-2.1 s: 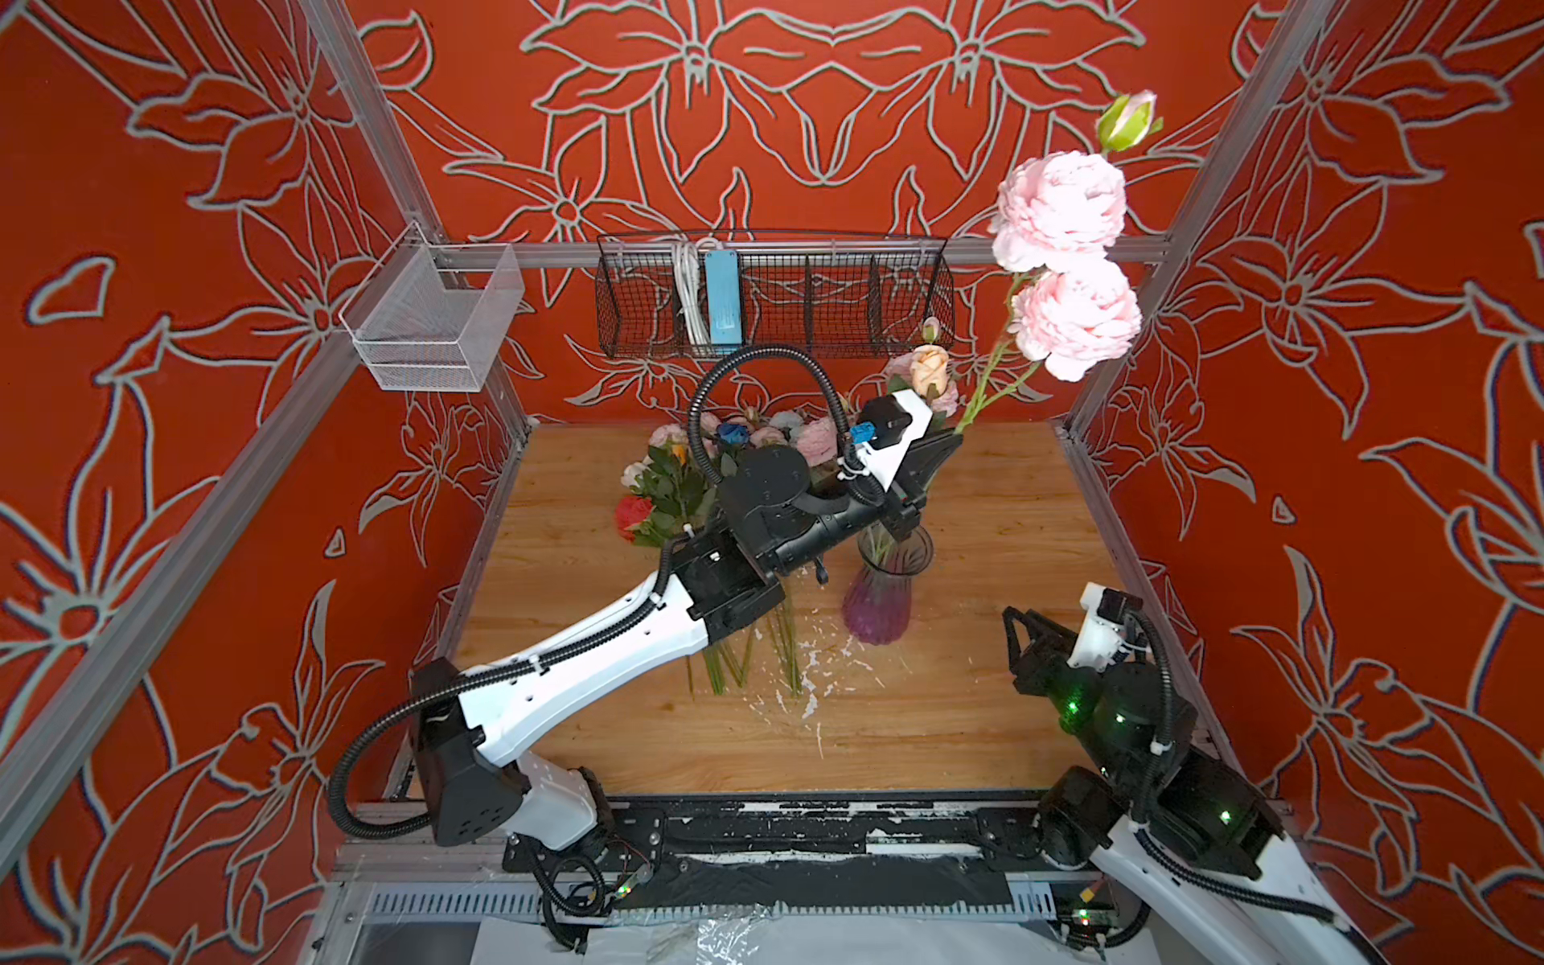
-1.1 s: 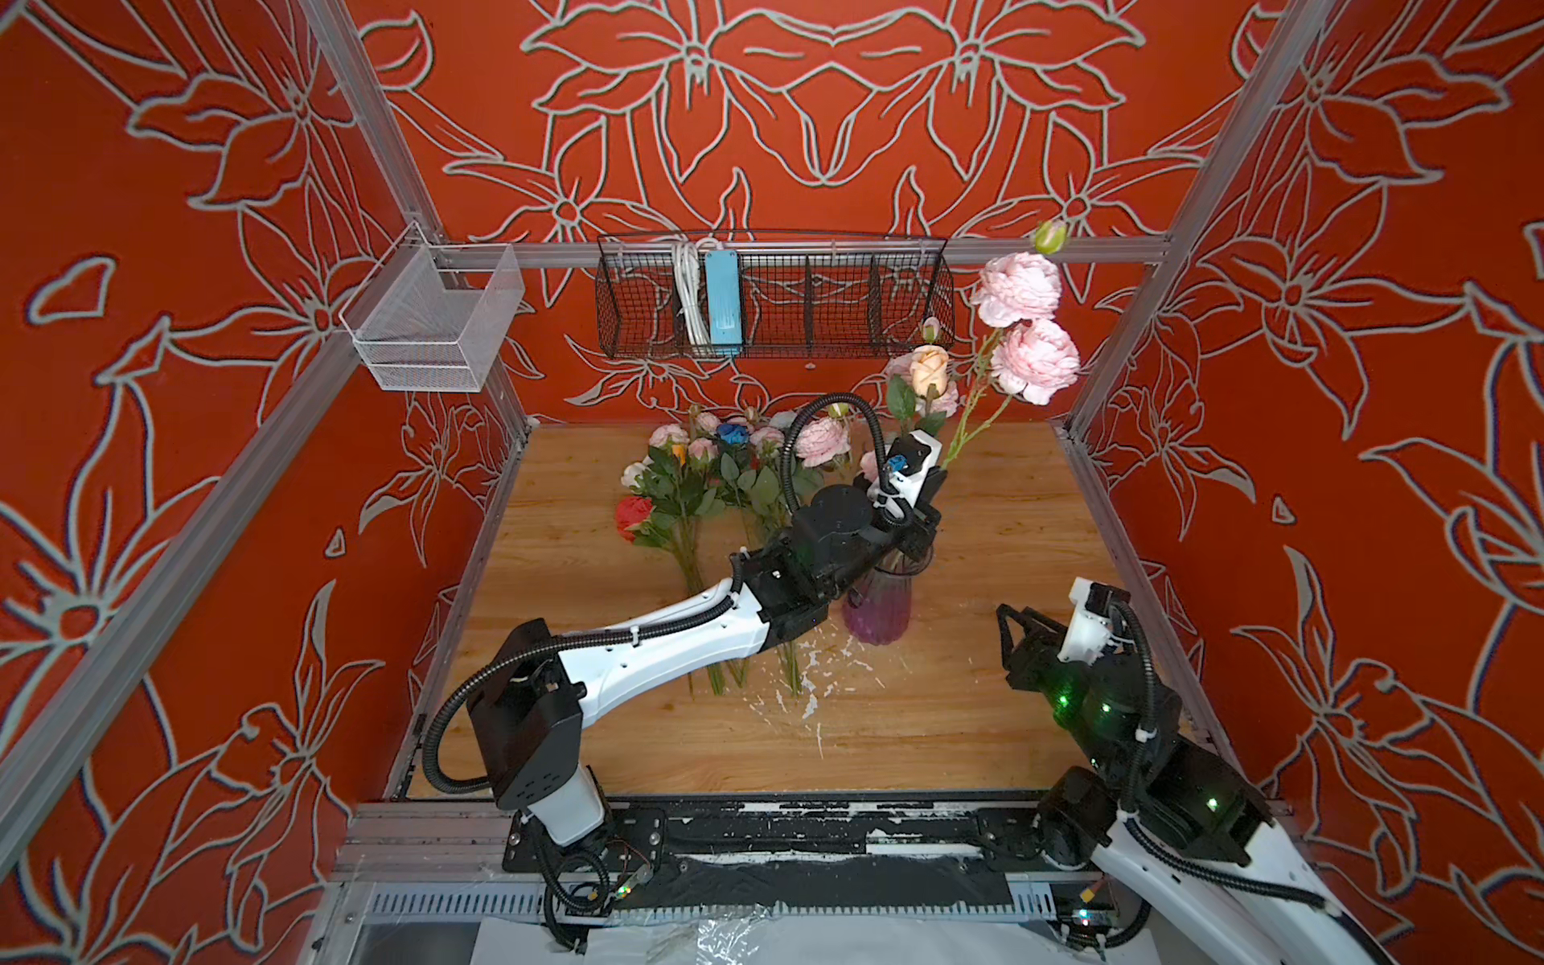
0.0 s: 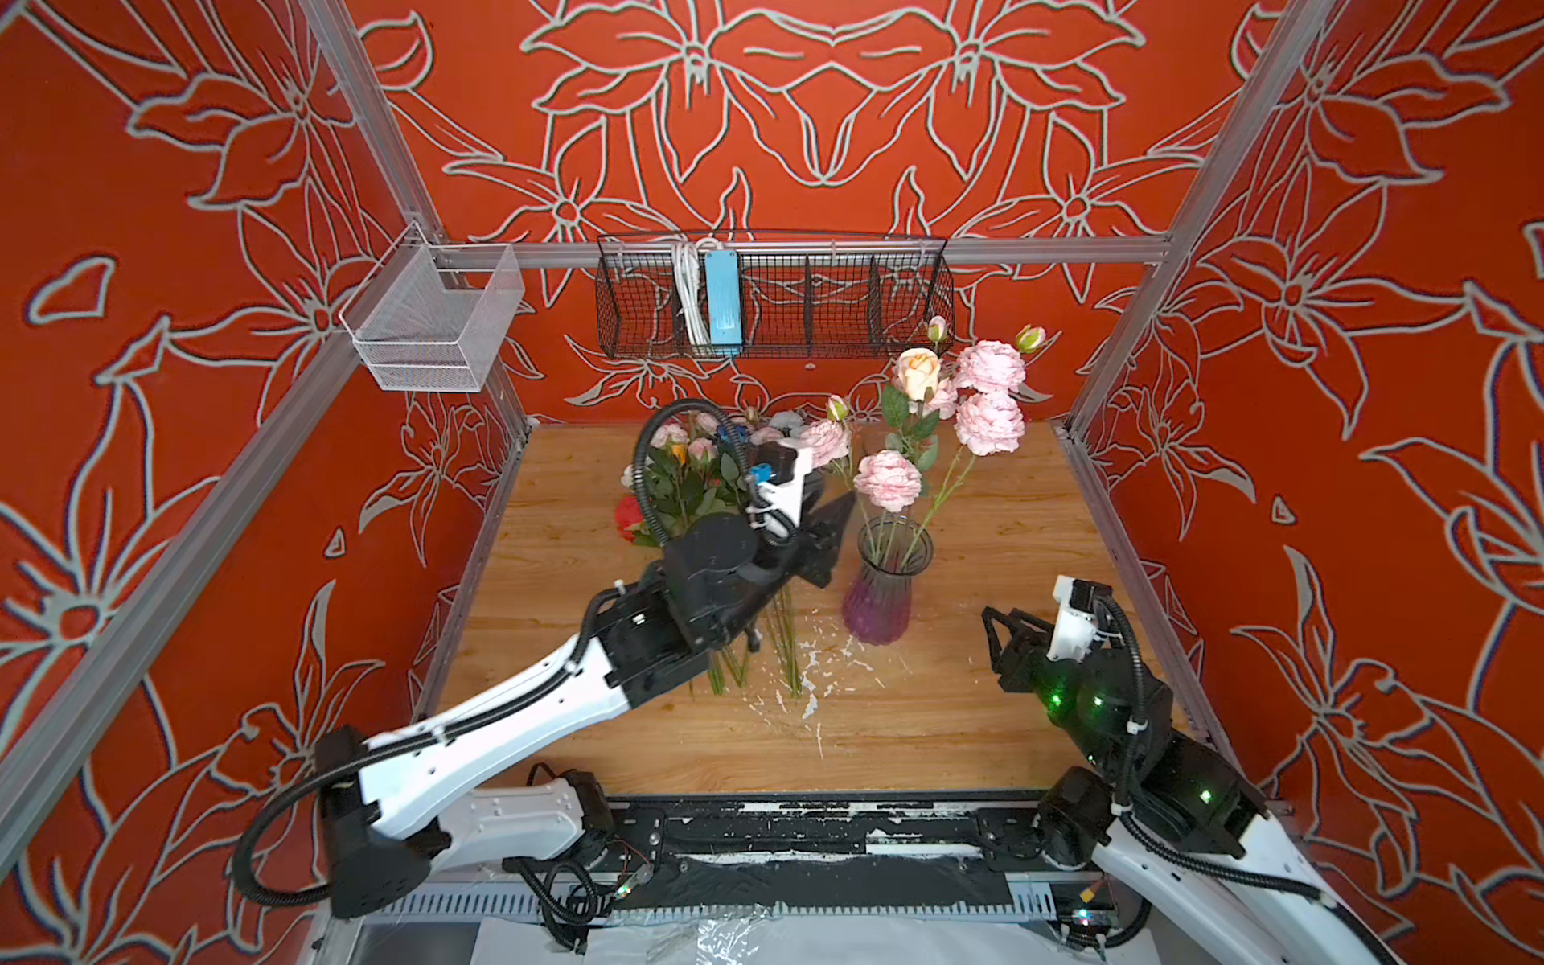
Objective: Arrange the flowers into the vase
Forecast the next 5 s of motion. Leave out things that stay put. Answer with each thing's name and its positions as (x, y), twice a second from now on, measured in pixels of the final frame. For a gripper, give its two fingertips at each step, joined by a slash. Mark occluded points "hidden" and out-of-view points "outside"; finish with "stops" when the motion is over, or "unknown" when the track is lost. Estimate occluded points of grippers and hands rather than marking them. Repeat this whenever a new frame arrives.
leafy pale pink peony stem: (772, 524) (772, 524) (772, 524) (773, 523) (774, 521) (772, 490) (717, 511) (613, 470) (728, 366) (992, 363) (1035, 351)
robot's left gripper: (831, 482)/(859, 494) (702, 584)/(724, 577) (792, 589)/(809, 587) (785, 592)/(800, 592) (790, 596)/(792, 596) (780, 568)/(782, 568) (737, 609)/(739, 608) (672, 615)/(674, 615) (739, 544)/(741, 544) (890, 562)/(892, 564) (903, 564)/(905, 566)
robot's right gripper: (985, 610)/(1009, 613) (961, 624)/(983, 626) (959, 628)/(981, 630) (964, 630)/(985, 632) (963, 631)/(984, 633) (973, 624)/(994, 625) (973, 616)/(995, 617) (963, 606)/(985, 606) (949, 590)/(976, 584) (942, 565)/(960, 545) (942, 497)/(958, 486)

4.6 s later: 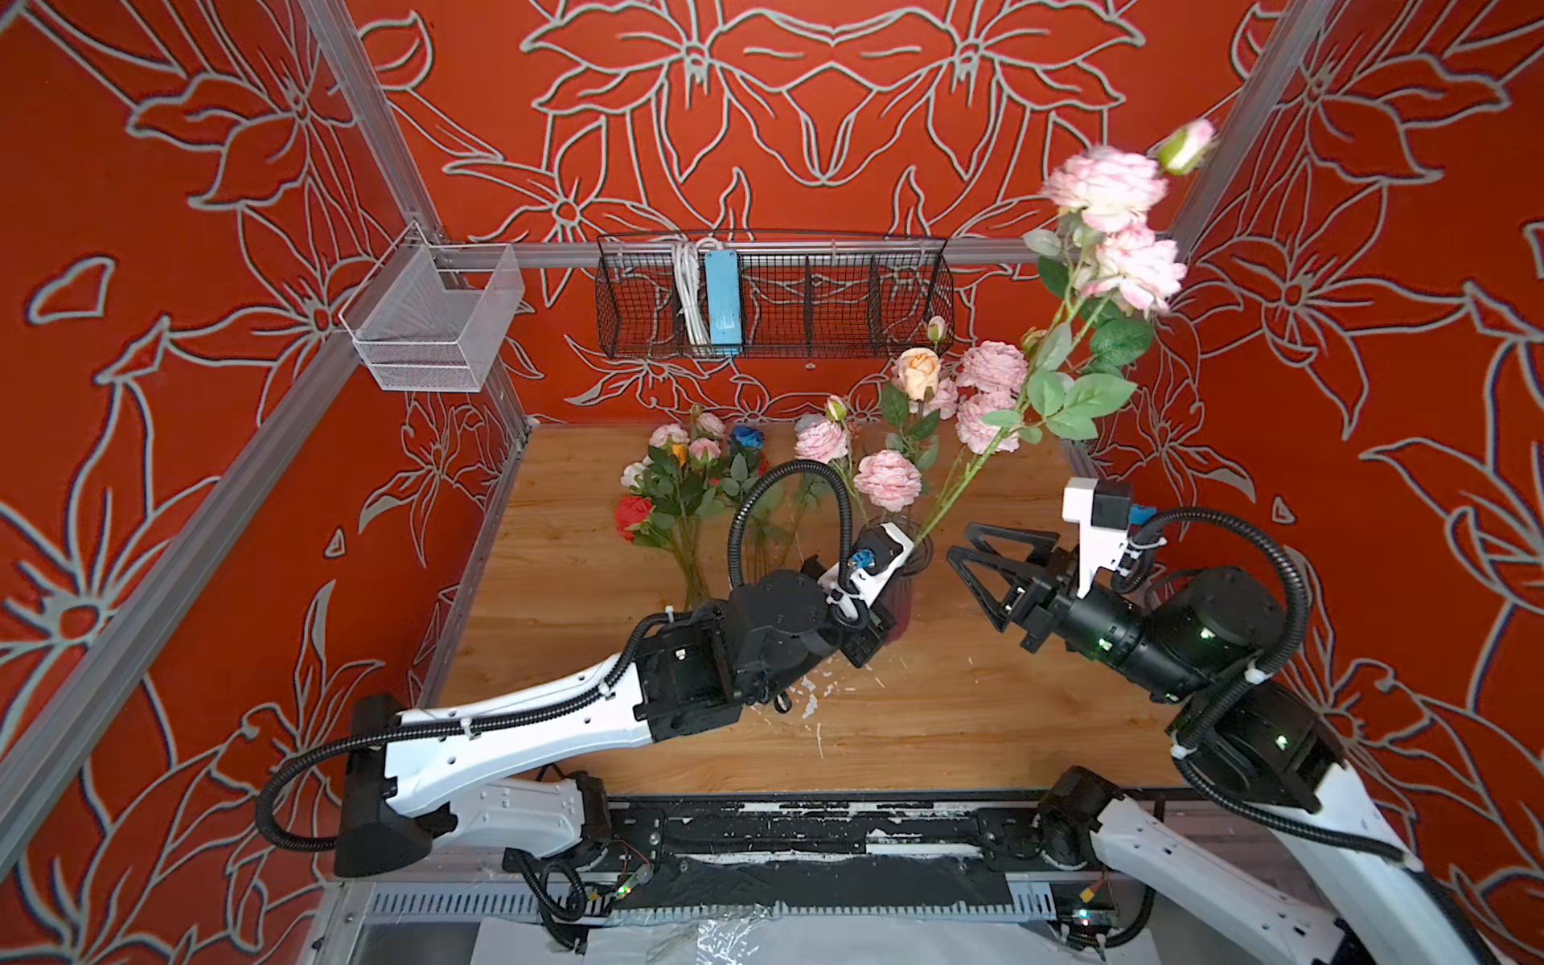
leafy pale pink peony stem: (1045, 362) (1033, 348) (1027, 315) (1023, 278) (982, 292) (963, 343) (943, 393) stops
robot's left gripper: (898, 565)/(900, 567) (904, 564)/(907, 566) (886, 548)/(923, 581) (735, 539)/(795, 558) (710, 546)/(770, 557) (716, 547)/(775, 558) (722, 550)/(779, 559) (710, 562)/(759, 564) (743, 586)/(765, 586) (763, 570)/(784, 569) (753, 588)/(758, 588)
robot's right gripper: (944, 553)/(960, 532) (935, 492)/(949, 483) (934, 482)/(936, 480) (997, 388)/(1002, 386) (940, 436)/(944, 435) (915, 494)/(939, 488) (927, 520)/(953, 511) (966, 563)/(985, 557) (989, 610)/(1001, 610) stops

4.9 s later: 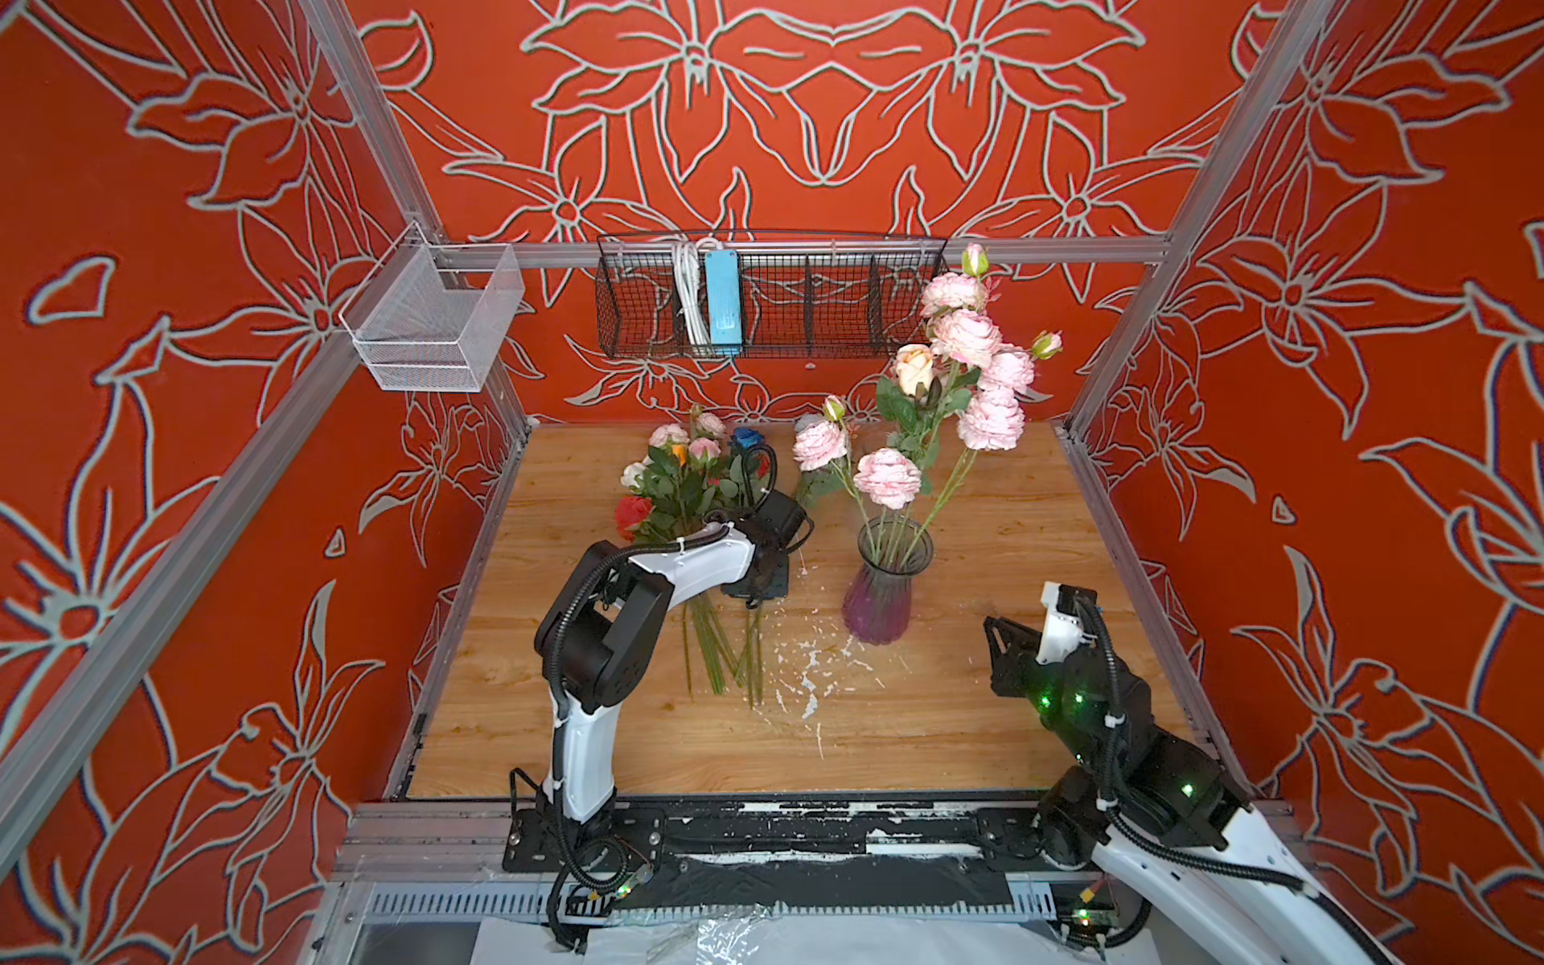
light blue peony stem: (789, 516) (789, 516) (789, 516) (789, 516) (787, 516) (787, 516) (787, 516) (791, 526) (774, 543) (707, 519) (712, 407)
robot's left gripper: (753, 586)/(764, 587) (739, 581)/(741, 581) (707, 577)/(734, 581) (782, 536)/(808, 542) (775, 554)/(793, 559) (766, 542)/(791, 549) (772, 556)/(780, 558) (788, 571)/(790, 571) (767, 595)/(769, 595) (700, 618)/(701, 618) (713, 549)/(714, 550)
robot's right gripper: (986, 620)/(997, 622) (989, 621)/(1000, 622) (993, 616)/(1005, 618) (990, 615)/(1003, 616) (997, 616)/(1009, 618) (992, 617)/(1006, 619) (996, 623)/(1010, 624) (1012, 618)/(1026, 619) (1021, 620)/(1035, 622) (994, 609)/(1010, 611) (917, 587)/(935, 577)

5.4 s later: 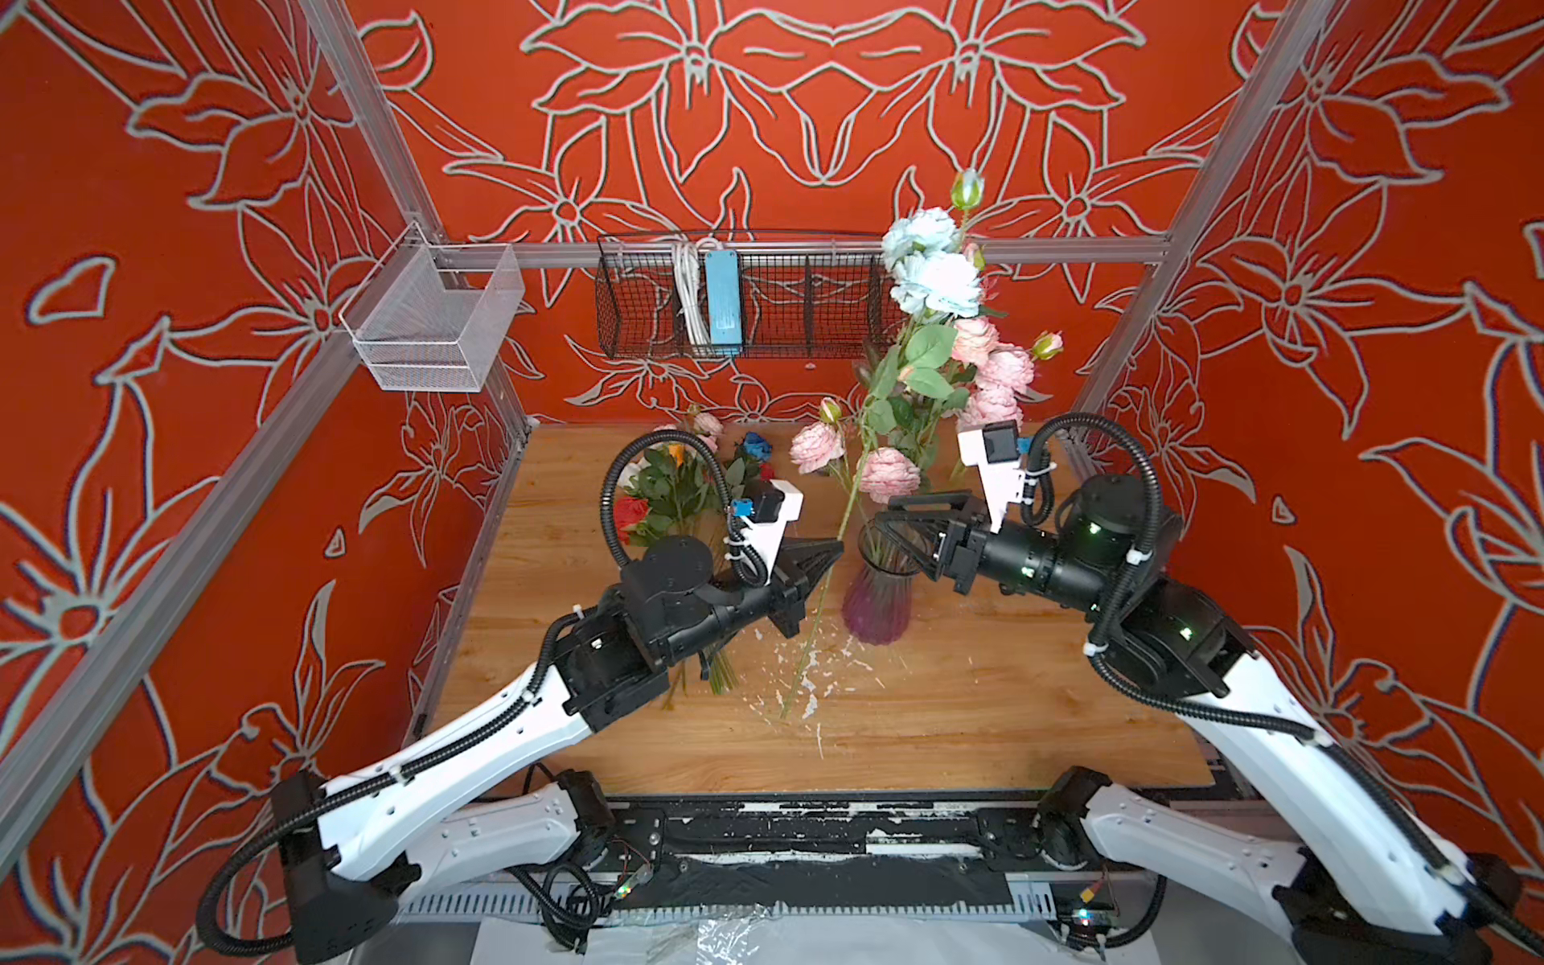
light blue peony stem: (902, 386) (908, 365) (927, 336) (965, 273) (1001, 231) (975, 254) (939, 359) (923, 408) stops
robot's left gripper: (839, 545)/(840, 546) (857, 541)/(858, 542) (797, 527)/(840, 560) (661, 569)/(710, 569) (633, 591)/(680, 572) (625, 588)/(670, 566) (632, 587)/(678, 565) (649, 576)/(696, 557) (672, 561)/(723, 547) (681, 579)/(730, 567) (693, 586)/(740, 574)
robot's right gripper: (876, 522)/(888, 507) (851, 487)/(853, 485) (862, 464)/(864, 463) (896, 412)/(899, 410) (934, 374)/(938, 373) (931, 372)/(935, 370) (911, 471)/(917, 468) (922, 490)/(946, 481) (958, 536)/(985, 528) (986, 608)/(1015, 608) (966, 623)/(1009, 633)

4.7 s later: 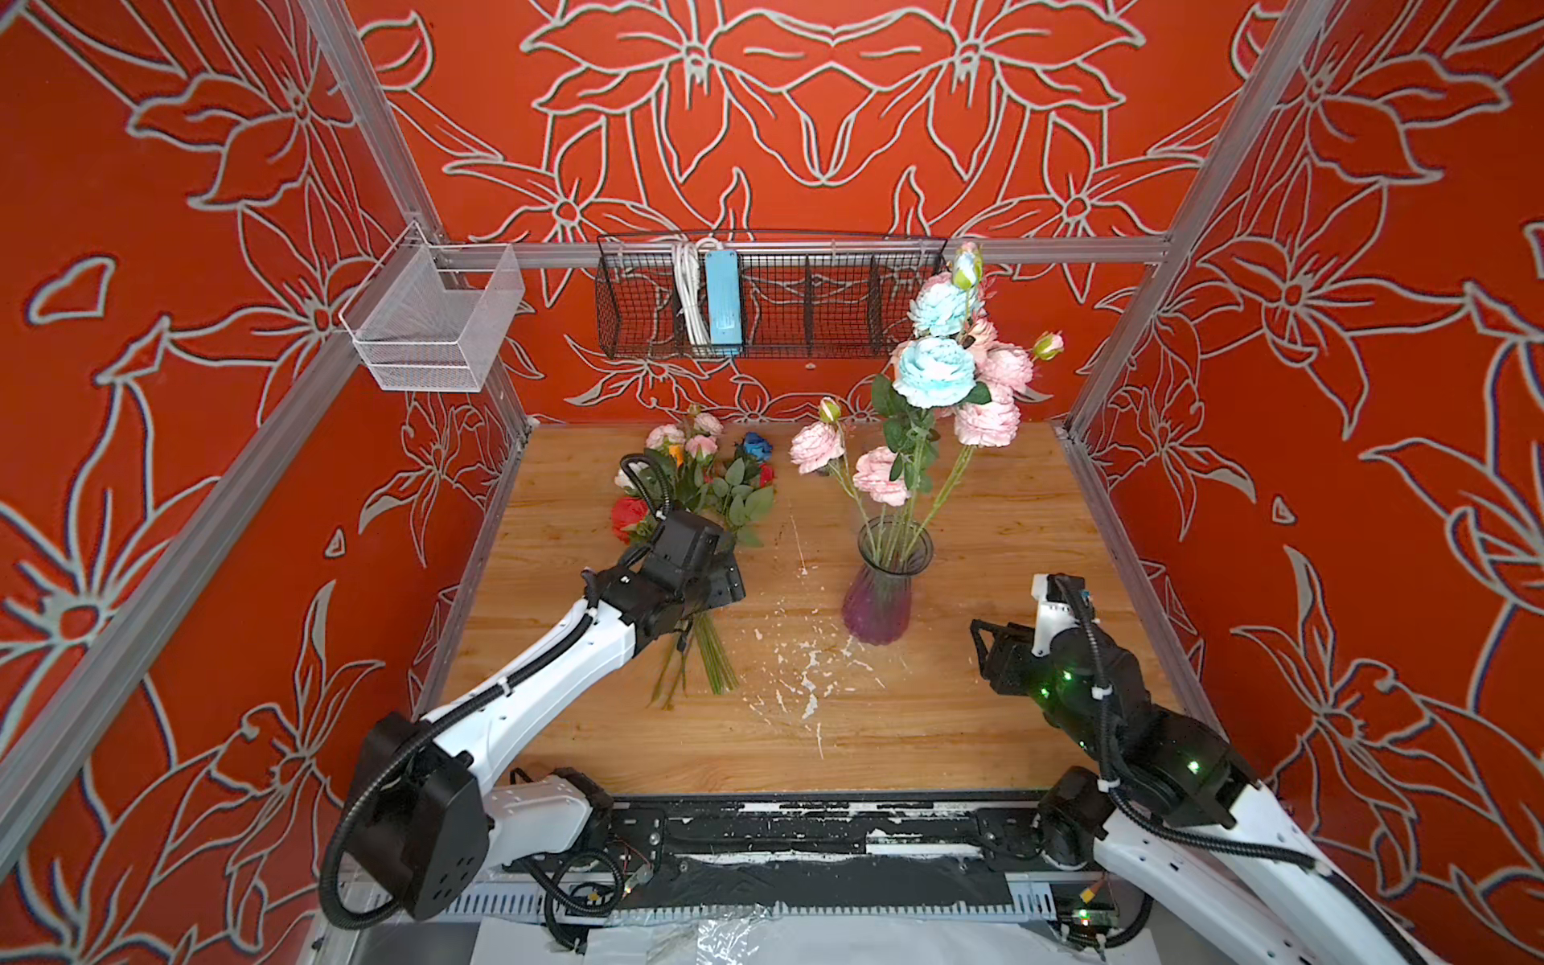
dark blue rose: (726, 528) (726, 528) (726, 528) (726, 528) (719, 527) (702, 521) (682, 472) (792, 381) (942, 322) (950, 353) (921, 423)
robot's left gripper: (687, 585)/(735, 572) (699, 582)/(734, 576) (697, 549)/(715, 547) (700, 555)/(714, 555) (708, 554)/(709, 554) (702, 543)/(703, 543) (694, 559)/(696, 559) (824, 487)/(825, 488) (914, 411)/(915, 413) (915, 452)/(917, 453) (896, 488)/(906, 494)

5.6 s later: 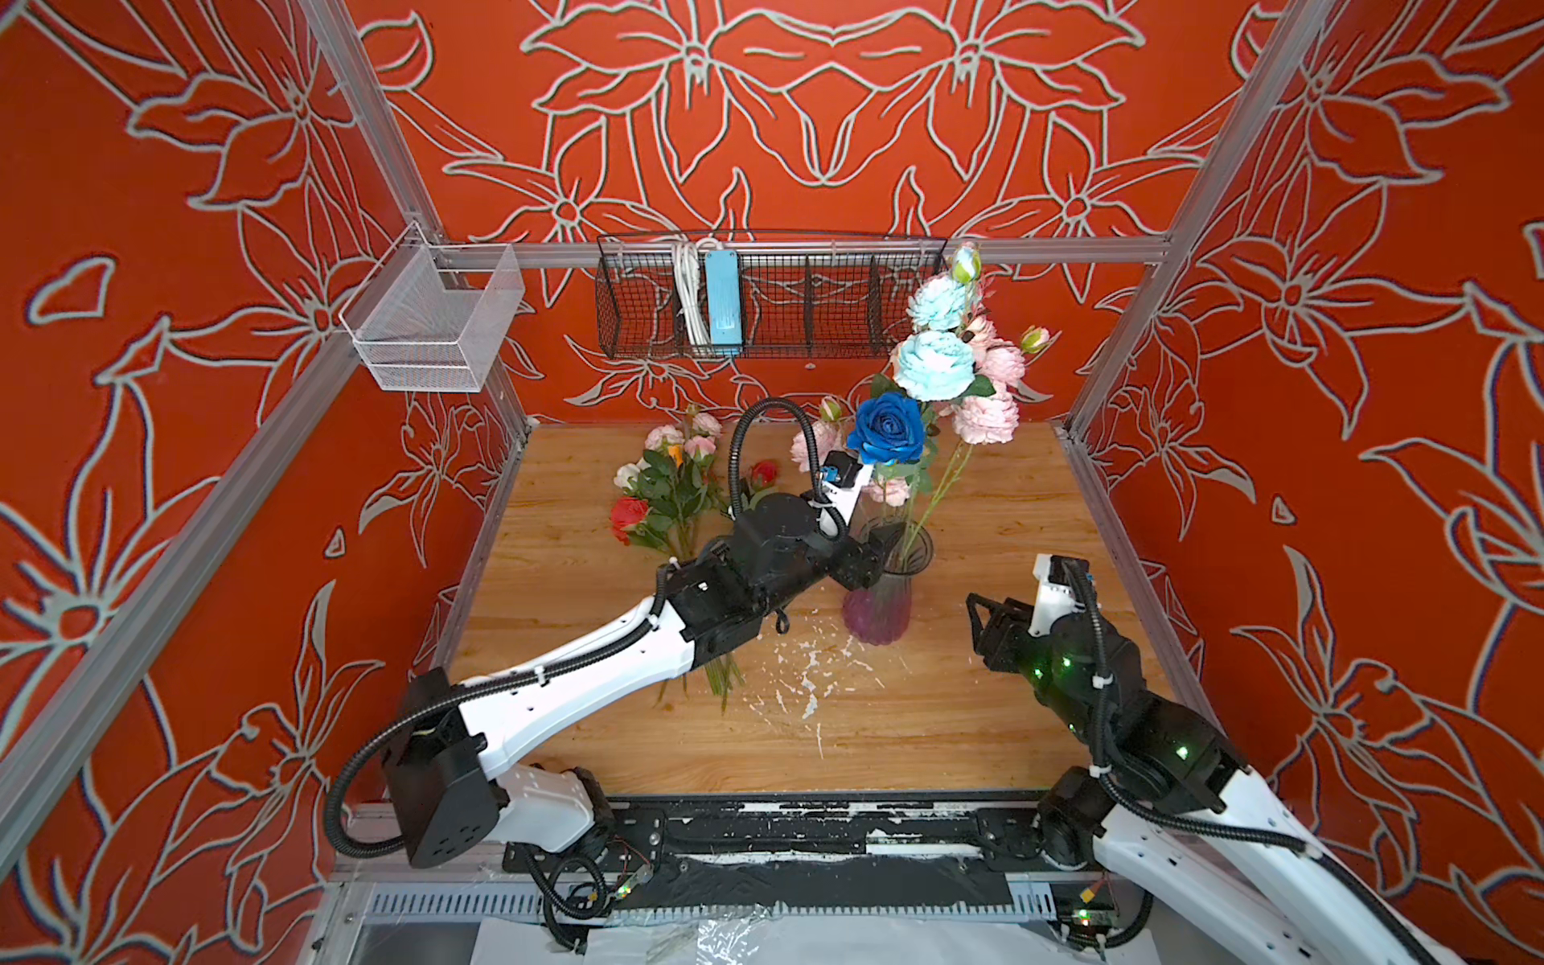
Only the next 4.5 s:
pink peony stem with yellow-green bud: (970, 437) (970, 437) (970, 437) (964, 435) (990, 425) (1034, 413) (1078, 376) (1100, 337) stops
leafy pale pink peony stem: (943, 393) (943, 393) (943, 393) (939, 393) (965, 384) (1009, 372) (1056, 338) (1078, 303) (1089, 299) (1066, 294)
light blue peony stem: (922, 405) (922, 405) (924, 407) (916, 408) (935, 397) (973, 381) (1040, 343) (1086, 308) stops
dark blue rose: (883, 482) (856, 487) (856, 493) (858, 495) (881, 475) (917, 450) (961, 402) (987, 353) (1005, 345) (1004, 364)
purple glass vase: (883, 584) (883, 584) (883, 584) (883, 584) (903, 571) (934, 554) (971, 511) (991, 467) stops
peach rose stem: (907, 432) (907, 432) (907, 432) (907, 432) (928, 420) (963, 404) (1015, 366) (1047, 327) (1059, 324) (1042, 328)
short pink peony stem with two spread blooms: (859, 487) (859, 487) (859, 487) (859, 487) (884, 472) (925, 452) (973, 408) (1001, 366) (1012, 361) (1001, 372)
robot's left gripper: (860, 499)/(904, 527) (782, 535)/(835, 565) (701, 601)/(753, 615) (697, 608)/(749, 622) (699, 606)/(752, 621) (699, 606)/(752, 620) (705, 609)/(757, 623) (710, 596)/(764, 609) (723, 588)/(778, 603) (719, 585)/(774, 600)
robot's right gripper: (969, 598)/(1002, 603) (945, 558)/(983, 564) (917, 548)/(950, 556) (913, 547)/(932, 553) (918, 539)/(925, 541) (974, 518)/(981, 522) (1029, 472)/(1035, 476) (1035, 430)/(1041, 434) (1042, 426)/(1056, 435) (1043, 432)/(1070, 451)

